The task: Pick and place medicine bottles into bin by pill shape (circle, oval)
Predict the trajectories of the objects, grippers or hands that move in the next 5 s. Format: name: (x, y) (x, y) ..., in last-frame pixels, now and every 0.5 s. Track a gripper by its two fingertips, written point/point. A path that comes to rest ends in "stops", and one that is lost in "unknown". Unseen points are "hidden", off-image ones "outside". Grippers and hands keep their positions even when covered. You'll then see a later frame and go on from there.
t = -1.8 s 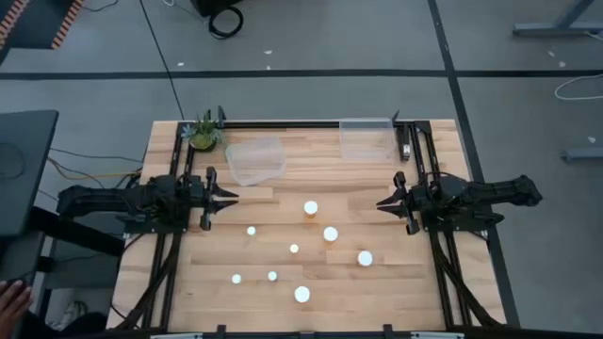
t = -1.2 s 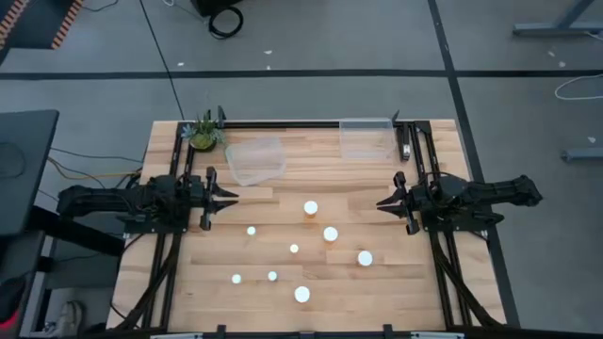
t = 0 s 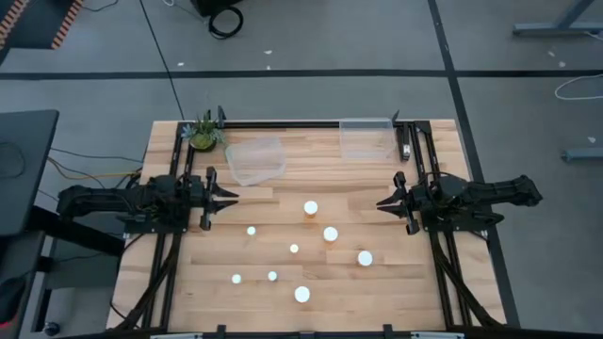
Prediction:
robot's left gripper: (239, 196)/(238, 202) (238, 198)/(237, 202) (245, 197)/(245, 200) (252, 194)/(253, 198) (250, 197)/(251, 202) (236, 210)/(238, 222) (236, 220)/(237, 232) (243, 225)/(243, 238) (253, 222)/(252, 240) stops

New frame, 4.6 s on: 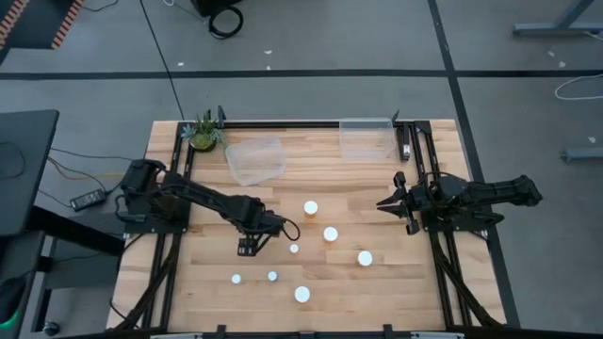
robot's left gripper: (254, 223)/(252, 240) (255, 226)/(254, 239) (254, 228)/(254, 235) (258, 212)/(257, 219) (267, 180)/(267, 187) (260, 162)/(260, 168) (248, 161)/(249, 168) (239, 160)/(241, 167) (238, 155)/(241, 166) (245, 148)/(248, 160) (256, 195)/(258, 209)

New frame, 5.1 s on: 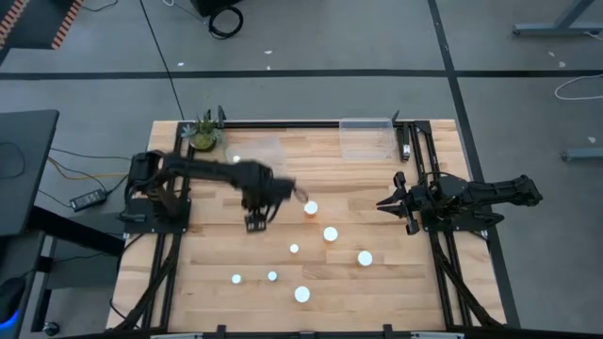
robot's left gripper: (253, 207)/(255, 221) (229, 250)/(231, 263) (220, 277)/(222, 290) (222, 280)/(228, 297) (231, 271)/(238, 287) (238, 272)/(242, 284) (244, 270)/(245, 277) (252, 259)/(253, 265) (264, 241)/(264, 247) (259, 215)/(259, 221) (257, 180)/(259, 186)

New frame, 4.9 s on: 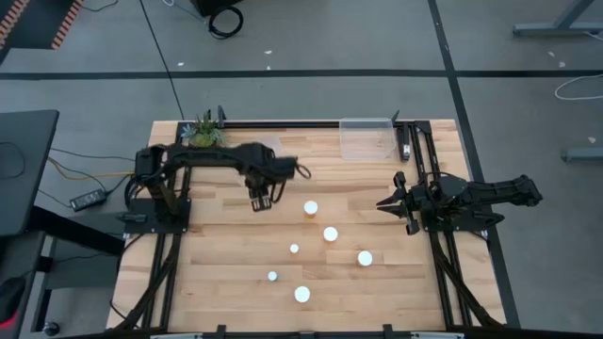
robot's left gripper: (257, 187)/(258, 193) (257, 160)/(260, 166) (257, 156)/(260, 162) (254, 163)/(257, 169) (254, 164)/(258, 173) (254, 160)/(258, 171) (265, 166)/(269, 178) (279, 203)/(281, 216) (288, 230)/(288, 244) (290, 241)/(289, 255) (297, 245)/(296, 259)

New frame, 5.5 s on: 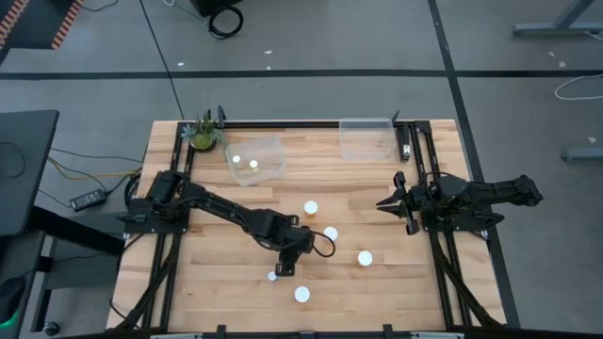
robot's left gripper: (297, 248)/(297, 256) (297, 232)/(296, 240) (284, 191)/(284, 199) (275, 154)/(276, 162) (270, 146)/(273, 152) (263, 150)/(267, 155) (262, 149)/(269, 157) (262, 137)/(269, 147) (280, 185)/(282, 194) (280, 229)/(282, 244) (287, 260)/(286, 276)

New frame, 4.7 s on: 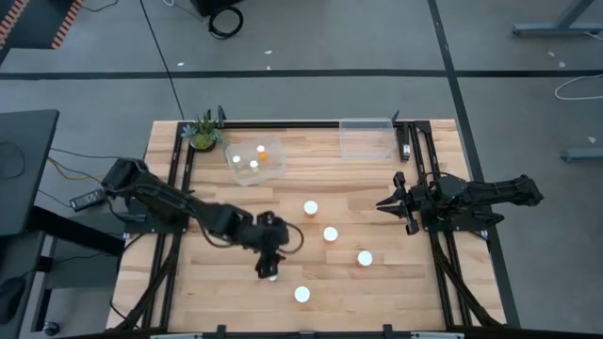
robot's left gripper: (284, 242)/(285, 258) (282, 264)/(282, 281) (278, 267)/(276, 285) (278, 268)/(275, 285) (277, 270)/(274, 284) (276, 273)/(274, 281) (275, 258)/(274, 267) (268, 211)/(268, 220) (269, 171)/(270, 179) (270, 152)/(272, 160) (266, 158)/(269, 165)

